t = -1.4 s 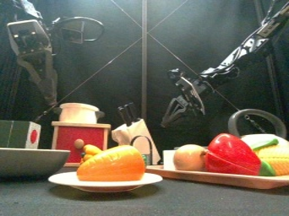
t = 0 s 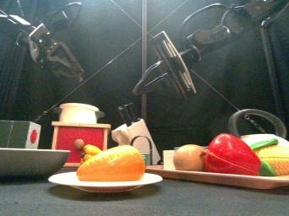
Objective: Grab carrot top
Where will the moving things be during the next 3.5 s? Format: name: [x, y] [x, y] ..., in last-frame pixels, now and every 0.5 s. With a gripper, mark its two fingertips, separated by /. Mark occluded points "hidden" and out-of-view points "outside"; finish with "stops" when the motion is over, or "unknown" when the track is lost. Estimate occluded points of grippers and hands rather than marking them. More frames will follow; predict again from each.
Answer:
left gripper: [80, 82]/[83, 80] [77, 87]/[80, 84] [75, 91]/[78, 88] [74, 93]/[77, 90] stops
right gripper: [133, 92]/[136, 95] [128, 105]/[138, 112] [122, 118]/[140, 129] [119, 129]/[145, 140] [113, 147]/[154, 157] [110, 154]/[154, 165] [109, 157]/[151, 169] [112, 159]/[141, 170]

